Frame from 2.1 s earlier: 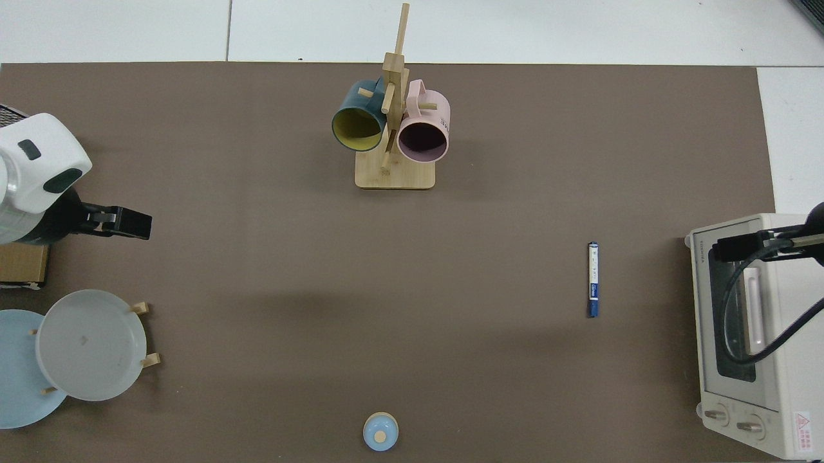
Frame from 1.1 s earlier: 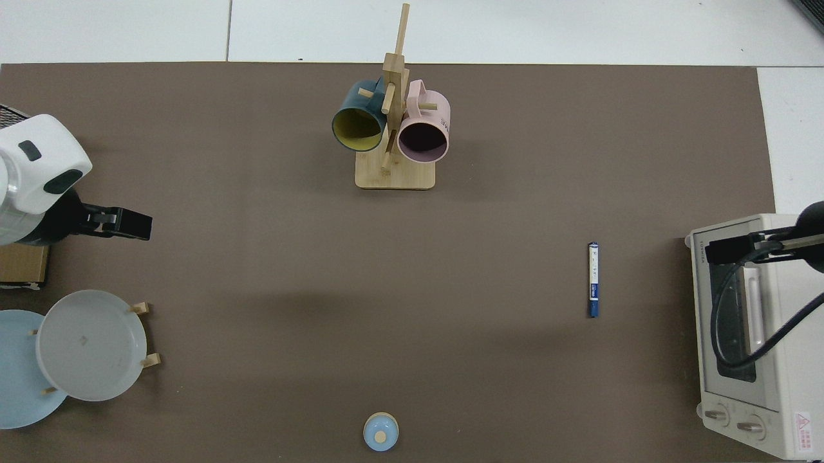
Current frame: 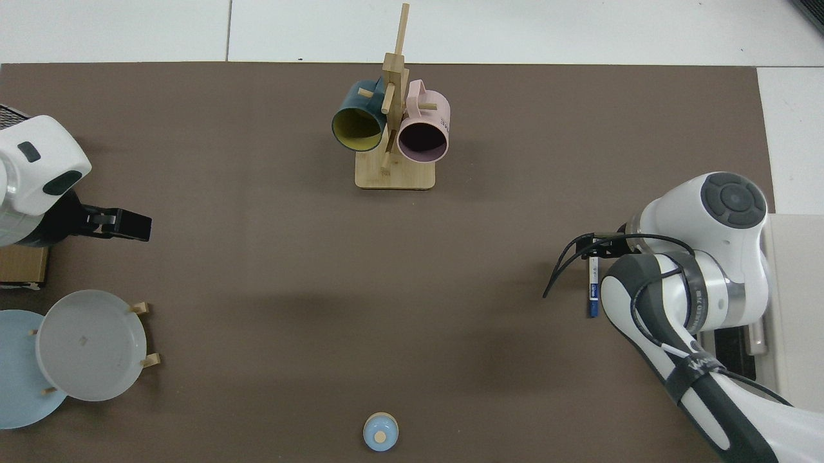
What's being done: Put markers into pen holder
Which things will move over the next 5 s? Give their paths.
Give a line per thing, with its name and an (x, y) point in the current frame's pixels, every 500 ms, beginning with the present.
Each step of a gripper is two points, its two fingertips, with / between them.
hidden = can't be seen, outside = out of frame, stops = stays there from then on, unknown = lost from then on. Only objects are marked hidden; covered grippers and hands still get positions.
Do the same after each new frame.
blue and white marker: (594, 279) (594, 279) hidden hidden hidden (457, 277) (410, 273) (347, 273) (319, 277) (301, 282) (301, 281)
robot's left gripper: (145, 234)/(79, 229) (145, 234)/(80, 230) (146, 234)/(80, 230) (146, 234)/(80, 230) (146, 235)/(80, 229) (147, 232)/(81, 223) (170, 245)/(115, 211) (212, 275)/(168, 229) (220, 290)/(208, 225) (251, 307)/(261, 241) (275, 310)/(288, 247)
robot's right gripper: (633, 259)/(585, 254) (625, 273)/(579, 267) (617, 267)/(578, 262) (600, 263)/(592, 263) (573, 264)/(566, 260) (488, 266)/(482, 259) (421, 274)/(418, 264) (369, 281)/(368, 270) (339, 288)/(339, 277) (331, 292)/(331, 281) (331, 292)/(331, 281)

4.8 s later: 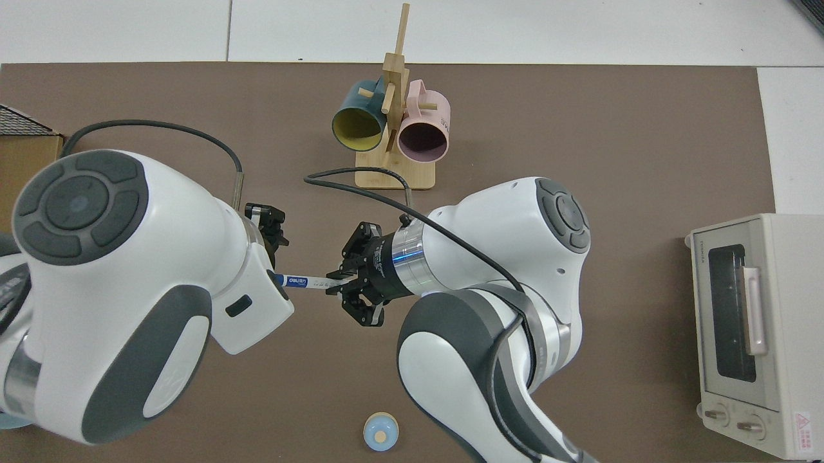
blue and white marker: (301, 282) (300, 281) (300, 280) (280, 274) (224, 263) (142, 253) (41, 244) hidden hidden hidden hidden
robot's left gripper: (268, 311)/(281, 245) (280, 298)/(288, 260) (283, 285)/(285, 273) (267, 282)/(269, 269) (188, 273)/(189, 261) (78, 262)/(77, 250) outside outside outside outside outside
robot's right gripper: (331, 292)/(331, 281) (331, 292)/(331, 281) (331, 291)/(331, 280) (339, 317)/(332, 262) (443, 309)/(405, 263) (588, 262)/(530, 248) (695, 226)/(633, 233) (705, 225)/(641, 230) (723, 224)/(659, 226) (727, 218)/(662, 222) (730, 222)/(666, 226)

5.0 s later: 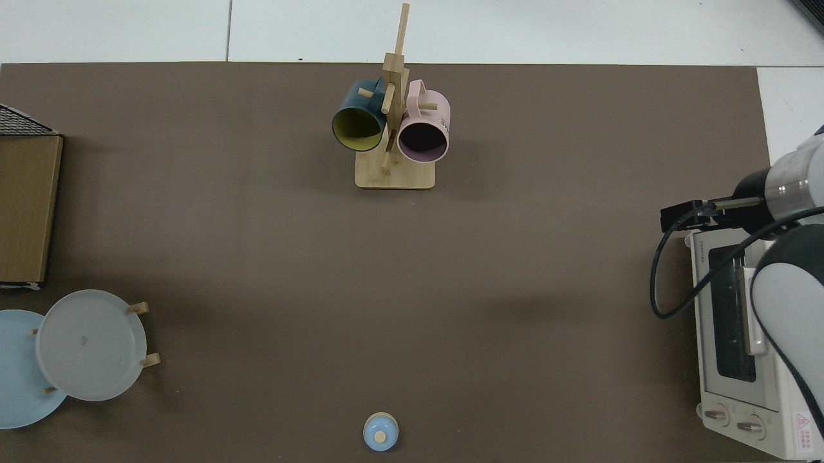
robot's left gripper: outside outside outside outside outside outside (60, 228)/(44, 175) (126, 231)/(87, 190) (158, 248)/(104, 217) (164, 238)/(97, 228) (143, 238)/(73, 236)

